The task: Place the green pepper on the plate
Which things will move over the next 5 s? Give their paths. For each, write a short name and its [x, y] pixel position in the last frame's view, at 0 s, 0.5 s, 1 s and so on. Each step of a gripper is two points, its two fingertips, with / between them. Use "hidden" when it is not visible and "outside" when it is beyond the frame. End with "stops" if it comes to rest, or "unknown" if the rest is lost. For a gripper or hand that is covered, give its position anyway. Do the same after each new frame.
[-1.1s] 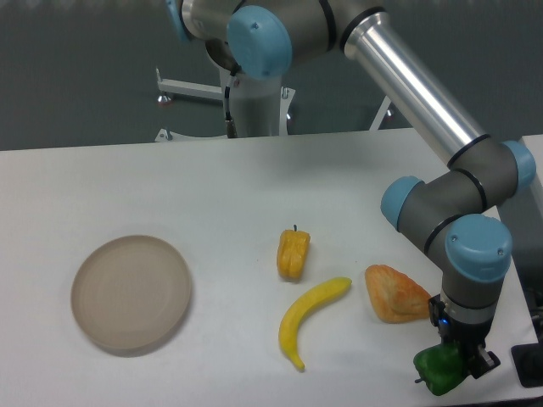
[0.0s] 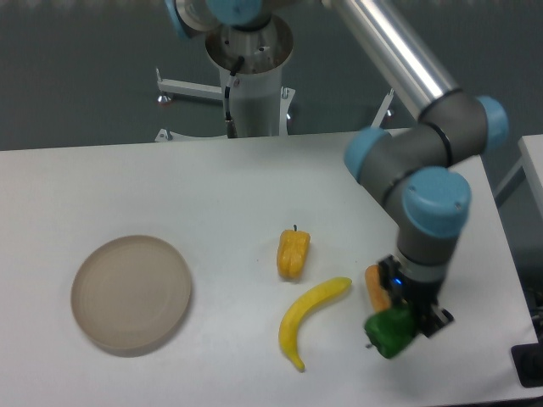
green pepper: [391, 331] [307, 298] [226, 272] [165, 274] [143, 276] [139, 278] [134, 281] stops
gripper: [413, 329]/[400, 314] [328, 282]/[314, 272] [235, 261]/[220, 254] [178, 265]/[163, 259] [158, 267]/[143, 261] [150, 269]/[135, 264] [150, 272]/[134, 267] [149, 272]/[132, 267] [155, 274]/[125, 263] [160, 271]/[118, 257] [265, 286]/[220, 274]

